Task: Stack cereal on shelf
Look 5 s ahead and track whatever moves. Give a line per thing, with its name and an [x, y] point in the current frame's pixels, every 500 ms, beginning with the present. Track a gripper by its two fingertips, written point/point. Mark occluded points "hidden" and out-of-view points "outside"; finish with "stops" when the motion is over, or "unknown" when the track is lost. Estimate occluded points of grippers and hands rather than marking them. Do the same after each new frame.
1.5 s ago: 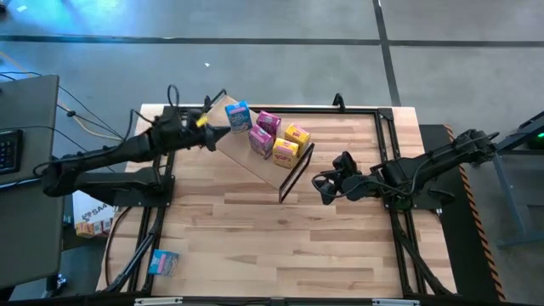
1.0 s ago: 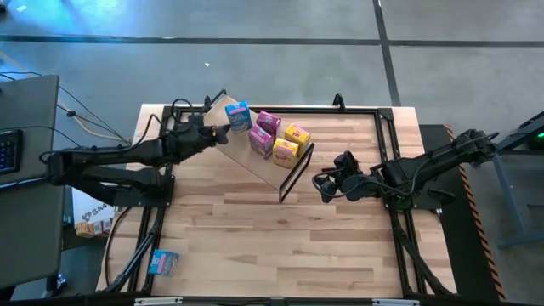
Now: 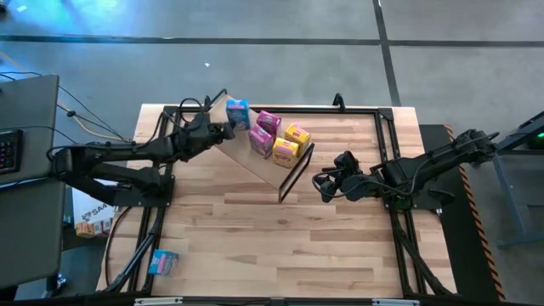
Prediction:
robot's left gripper: [235, 123]/[235, 123] [233, 119]/[233, 119] [233, 121]/[233, 121] [228, 132]/[228, 132] [224, 173]/[224, 174] [215, 194]/[208, 206] [202, 214]/[188, 228] [188, 248]/[170, 256] [169, 252]/[151, 259] stops
robot's right gripper: [313, 177]/[321, 171] [313, 177]/[321, 171] [313, 177]/[321, 171] [313, 177]/[322, 171] [313, 179]/[321, 172] [313, 179]/[321, 173] [313, 182]/[321, 177] [319, 187]/[327, 180] stops

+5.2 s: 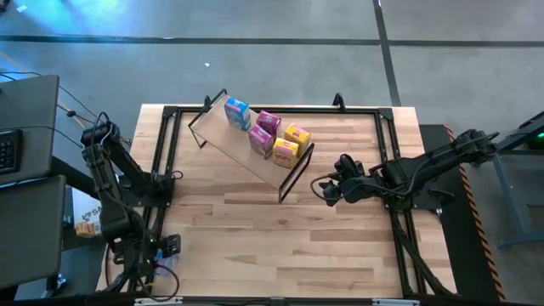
blue cereal box: [160, 262] hidden hidden hidden [210, 199] [220, 163] [230, 137] [232, 133] [232, 131] stops
robot's left gripper: [167, 256]/[149, 260] [171, 262]/[153, 265] [175, 261]/[158, 264] [184, 258]/[171, 262] [195, 232]/[186, 240] [212, 146]/[208, 157] [224, 126]/[220, 136] [228, 126]/[224, 135] [226, 123]/[222, 134] [223, 115]/[219, 129] [220, 106]/[220, 122]

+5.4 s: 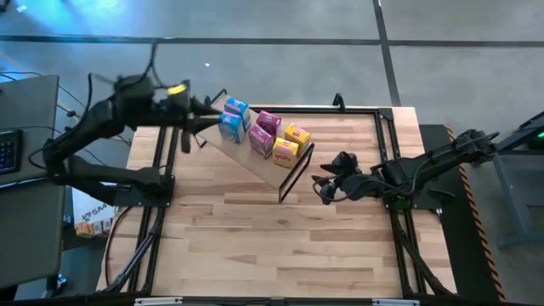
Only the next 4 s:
robot's left gripper: [222, 111]/[222, 118] [220, 146]/[220, 146] [213, 154]/[213, 154] [214, 160]/[214, 160] [210, 167]/[210, 167] [213, 167]/[213, 167] [215, 170]/[215, 170] stops
robot's right gripper: [312, 177]/[320, 168] [313, 169]/[316, 167] [328, 161]/[328, 161] [334, 154]/[334, 154] [336, 158]/[336, 158] [337, 163]/[337, 163] [341, 167]/[341, 167] stops

